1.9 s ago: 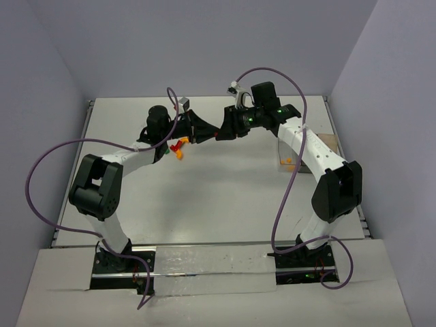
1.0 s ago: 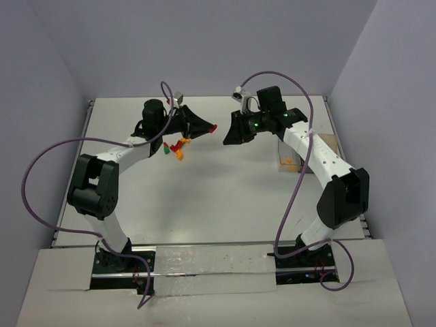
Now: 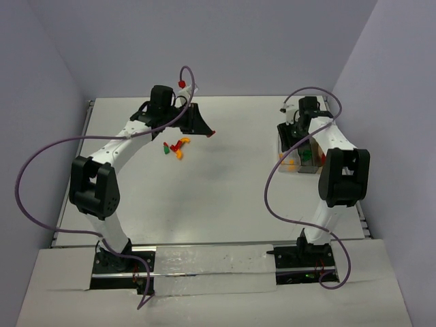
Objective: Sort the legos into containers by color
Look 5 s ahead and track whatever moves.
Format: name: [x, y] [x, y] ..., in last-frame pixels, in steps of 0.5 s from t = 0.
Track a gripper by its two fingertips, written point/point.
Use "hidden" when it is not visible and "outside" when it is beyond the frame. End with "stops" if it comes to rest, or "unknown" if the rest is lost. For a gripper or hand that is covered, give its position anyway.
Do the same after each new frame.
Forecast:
red lego brick: [211, 134] [215, 140] hidden hidden [226, 146] [227, 146] [240, 144] [317, 133] [332, 144] [329, 149] [326, 151]
robot's left gripper: [211, 132]/[212, 132] [213, 140]/[215, 141] [223, 144]/[225, 146] [222, 144]/[224, 146] [224, 146]/[226, 149] [224, 146]/[226, 149] [203, 132]/[218, 142] [181, 124]/[198, 131] [177, 129]/[195, 136] [170, 129]/[189, 134] [162, 131]/[181, 135]
robot's right gripper: [283, 151]/[293, 148] [253, 133]/[261, 132] [225, 144]/[229, 147] [224, 144]/[226, 147] [224, 145]/[226, 147] [225, 146]/[225, 147] [241, 140]/[241, 141] [326, 131]/[327, 131] [338, 144]/[339, 144] [332, 144]/[333, 144] [328, 141]/[333, 141]

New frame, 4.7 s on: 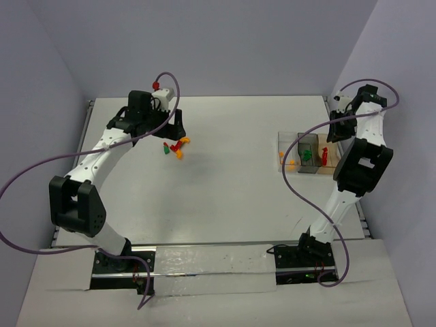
small red lego: [166, 144] [166, 144] [166, 144] [166, 144] [166, 144] [166, 144] [165, 145] [166, 143] [176, 115] [184, 100] [190, 102]
green lego brick: [166, 150] [166, 150] [166, 150] [166, 150] [166, 150] [166, 150] [165, 150] [166, 149] [176, 121] [185, 107] hidden
robot's left gripper: [167, 129]/[185, 134] [155, 138]/[173, 141] [151, 151]/[162, 153] [151, 136]/[160, 135] [155, 144]/[166, 140] [159, 146]/[167, 143] [163, 146]/[166, 144] [166, 142]/[168, 141] [167, 98]/[169, 97] [184, 98]/[185, 96] [189, 97]/[190, 96]
robot's right gripper: [328, 142]/[332, 142] [322, 140]/[329, 140] [284, 132]/[298, 131] [282, 136]/[296, 135] [282, 137]/[295, 136] [282, 138]/[295, 137] [281, 138]/[294, 137] [267, 138]/[279, 136] [221, 127]/[233, 122] [191, 114]/[206, 108] [188, 111]/[202, 107]

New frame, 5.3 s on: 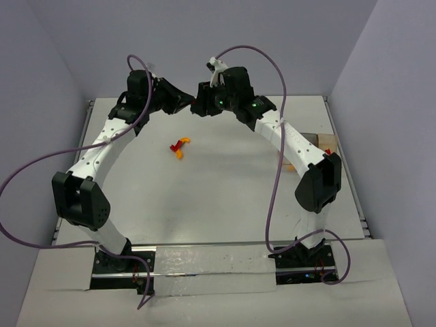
small red lego: [193, 103] [195, 104] hidden hidden [210, 127] [213, 130] [218, 134] [222, 137] [221, 122] hidden hidden
green lego brick: hidden [196, 110] hidden hidden hidden hidden hidden [311, 160] hidden hidden hidden
robot's left gripper: [192, 99]/[193, 98] [194, 101]/[195, 99] [197, 100]/[197, 98] [187, 103]/[189, 102] [201, 119]/[203, 119] [216, 128]/[217, 129] [221, 131]/[222, 131] [223, 133]/[224, 133] [221, 117]/[222, 116] [220, 123]/[221, 122] [220, 123]/[222, 122]
robot's right gripper: [191, 109]/[199, 106] [194, 110]/[197, 109] [196, 121]/[199, 120] [220, 132]/[223, 131] [302, 136]/[305, 135] [307, 150]/[310, 150] [296, 141]/[308, 140] [233, 133]/[240, 129] [225, 137]/[232, 135] [215, 128]/[224, 126] [219, 128]/[226, 127]

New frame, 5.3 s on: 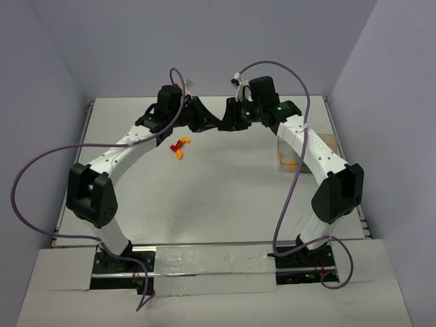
small red lego: hidden [230, 131] [264, 142] [297, 153] [330, 163] [330, 163] hidden hidden hidden hidden hidden
curved orange lego: [185, 140] [185, 140] [185, 140] [185, 140] [185, 140] [185, 140] [185, 140] [185, 140] [184, 139] [193, 140] [210, 143]
robot's left gripper: [221, 124]/[222, 123] [207, 128]/[221, 117] [174, 115]/[193, 115] [170, 127]/[189, 131] [167, 133]/[185, 139] [162, 139]/[175, 143] [170, 138]/[179, 141] [173, 141]/[182, 145] [177, 141]/[183, 143] [181, 137]/[183, 138] [210, 144]/[212, 145]
robot's right gripper: [219, 128]/[222, 127] [225, 132]/[227, 132] [306, 141]/[309, 141] [329, 150]/[332, 149] [326, 149]/[335, 147] [291, 131]/[307, 126] [267, 133]/[283, 130] [262, 131]/[278, 128] [262, 131]/[277, 129] [260, 131]/[275, 128] [247, 133]/[257, 134]

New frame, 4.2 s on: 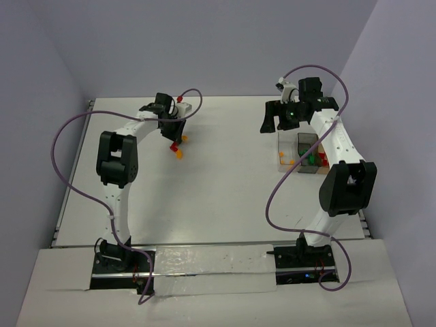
curved orange lego: [183, 138] [201, 141] [218, 144] [226, 145] [227, 145] [227, 146] [227, 147] [226, 146] [228, 146] stops
robot's left gripper: [178, 141]/[181, 142] [192, 137]/[194, 138] [218, 143]/[220, 145] [220, 147]/[222, 149] [221, 147]/[223, 149] [222, 148]/[224, 150] [221, 148]/[223, 150] [221, 148]/[223, 150] [223, 147]/[225, 149] [221, 145]/[227, 152] [222, 146]/[228, 154]
robot's right gripper: [261, 131]/[277, 128] [256, 132]/[270, 129] [236, 140]/[242, 141] [229, 145]/[235, 148] [229, 147]/[232, 149] [228, 147]/[230, 149] [228, 148]/[228, 148] [227, 147]/[227, 148] [231, 148]/[231, 148] stops

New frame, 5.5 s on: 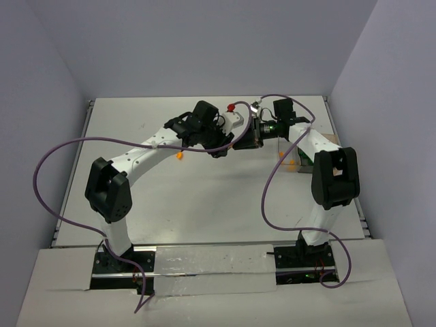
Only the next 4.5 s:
curved orange lego: [231, 146] [230, 145] [230, 146] [232, 143] [233, 142] [241, 139] [266, 139] [285, 149] [288, 160] [287, 160]
robot's left gripper: [222, 149]/[227, 155] [223, 149]/[225, 152] [222, 151]/[224, 153] [225, 147]/[227, 150] [225, 148]/[227, 150] [222, 150]/[224, 152] [223, 151]/[225, 153] [226, 152]/[228, 154] [226, 151]/[228, 153] [231, 158]/[231, 160]
robot's right gripper: [233, 147]/[233, 147] [233, 146]/[233, 146] [233, 148]/[233, 148] [235, 143]/[235, 144] [236, 144]/[236, 144] [238, 143]/[238, 143] [275, 140]/[276, 140] [286, 150]/[287, 150] [281, 149]/[294, 150] [254, 142]/[258, 141]

